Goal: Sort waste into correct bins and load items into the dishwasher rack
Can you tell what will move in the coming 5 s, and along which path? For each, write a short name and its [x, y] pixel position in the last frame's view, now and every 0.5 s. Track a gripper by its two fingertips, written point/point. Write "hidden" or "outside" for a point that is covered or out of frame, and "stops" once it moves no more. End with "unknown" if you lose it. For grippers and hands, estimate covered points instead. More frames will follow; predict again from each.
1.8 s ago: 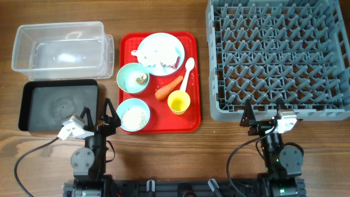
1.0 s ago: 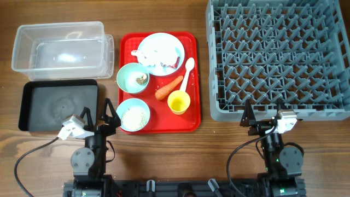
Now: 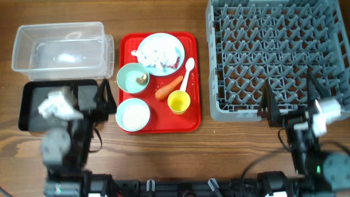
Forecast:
large crumpled white napkin: [160, 53] [160, 53] [160, 53] hidden [140, 11] [81, 53] [78, 53] stops
red wrapper: [164, 60] [164, 60] [164, 60] [164, 60] [164, 60] [164, 60] [164, 60] [163, 60] [162, 62] [137, 61] [106, 60]
robot's left gripper: [77, 84]/[106, 80] [113, 55]/[139, 48] [149, 47]/[173, 47] [163, 58]/[169, 58] [137, 16]/[137, 16] [70, 54]/[92, 39] [143, 55]/[165, 43] [150, 63]/[169, 50] [159, 59]/[159, 59] [74, 33]/[74, 32] [116, 40]/[141, 33]
robot's right gripper: [266, 80]/[307, 72] [243, 69]/[274, 63] [235, 78]/[263, 73] [234, 80]/[262, 76] stops

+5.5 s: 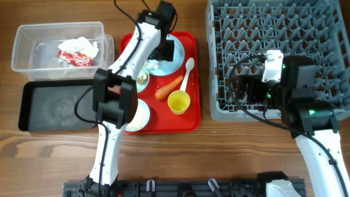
small twisted white tissue: [147, 62] [143, 51] [139, 40] [88, 52] [79, 58] stops
green bowl: [133, 78] [133, 78] [133, 78] [133, 78] [133, 78] [133, 78] [132, 83] [112, 85] [93, 88] [73, 89] [66, 86]
robot's left gripper: [154, 58]/[169, 59] [161, 68]/[161, 68] [154, 39]/[154, 39] [74, 24]/[75, 23] [78, 54]/[103, 39] [134, 64]/[151, 61] [147, 86]/[150, 86] [148, 74]/[148, 74] [86, 70]/[86, 70] [66, 80]/[66, 80] [54, 78]/[54, 78]

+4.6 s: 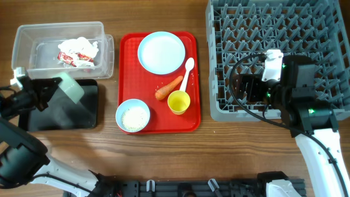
green bowl: [71, 87] [65, 85] [61, 87] [99, 64] [129, 57] [137, 71] [137, 79] stops
light blue bowl: [133, 115] [133, 115] [133, 115] [133, 115] [133, 115] [133, 115] [133, 115] [132, 114] [131, 113] [123, 100] [88, 89]
white rice: [135, 118] [135, 118] [135, 118] [135, 118] [135, 118] [135, 118] [135, 118] [134, 118] [133, 116] [125, 103] [86, 94]
robot's left gripper: [61, 79]/[61, 79] [53, 77]/[53, 77] [49, 77]/[49, 77] [57, 61]/[57, 61] [151, 51]/[151, 51] [150, 70]/[150, 70] [147, 79]/[152, 79] [133, 88]/[154, 87] [145, 109]/[150, 109] [149, 106]/[149, 106] [91, 75]/[91, 75]

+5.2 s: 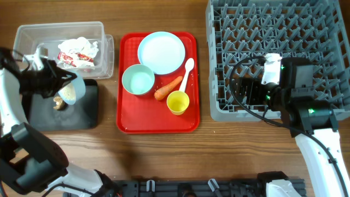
light blue bowl: [72, 88] [74, 89] [76, 90] [79, 92] [80, 89] [128, 101] [134, 110] [136, 113] stops
white rice: [68, 94] [73, 101] [77, 108] stops
yellow cup: [178, 103] [178, 103] [178, 103] [178, 103] [178, 103] [178, 103] [178, 103] [178, 103] [180, 103] [184, 84] [188, 64]
robot's left gripper: [77, 76]/[77, 76] [80, 79]/[80, 79] [68, 81]/[68, 81] [68, 82]/[68, 82] [66, 80]/[66, 80] [138, 92]/[138, 92] [151, 116]/[151, 116] [151, 95]/[170, 95] [164, 97]/[179, 99] [173, 99]/[173, 99] [172, 52]/[172, 52]
robot's right gripper: [232, 84]/[259, 83] [232, 84]/[259, 83] [232, 83]/[259, 84] [232, 84]/[259, 84] [233, 83]/[259, 84] [233, 81]/[259, 81] [233, 82]/[259, 83] [233, 79]/[259, 79] [233, 79]/[259, 79] [233, 79]/[259, 79] [208, 64]/[223, 47]

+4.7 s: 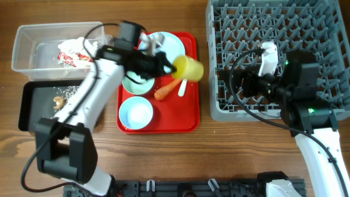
yellow cup: [188, 68] [188, 59] [188, 55] [215, 55] [242, 79] [245, 98] [244, 99] [244, 99] [244, 99] hidden hidden
robot's left gripper: [177, 73]/[177, 73] [180, 58]/[180, 58] [181, 58]/[181, 58] [180, 57]/[182, 54] [142, 67]/[158, 59] [137, 68]/[154, 60] [134, 73]/[157, 62] [144, 72]/[172, 71] [139, 70]/[169, 72] [103, 68]/[133, 60] [63, 88]/[87, 67]
robot's right gripper: [222, 73]/[245, 68] [202, 64]/[208, 44] [193, 66]/[195, 55] [225, 50]/[229, 46] [257, 84]/[275, 89] [240, 94]/[262, 98] [250, 59]/[282, 62] [256, 60]/[287, 62] [262, 63]/[298, 65] [198, 47]/[227, 43] [143, 80]/[151, 79]

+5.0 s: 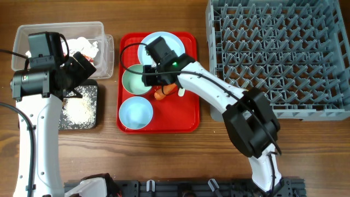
green bowl: [138, 79] [138, 80] [138, 80] hidden [246, 5] [245, 5] [239, 11] [230, 21] [224, 28] stops
light blue bowl: [136, 113] [136, 113] [136, 113] [137, 114] [137, 115] [137, 115] [137, 115] [137, 115] [138, 115] [142, 116] [226, 51]
robot's right gripper: [143, 80]/[151, 79] [152, 76]/[163, 76] [152, 84]/[157, 83] [188, 31]/[188, 31] outside outside [243, 3]/[244, 3] [204, 22]/[223, 10] [149, 94]/[163, 88] [157, 117]/[159, 117] [239, 53]/[239, 53]

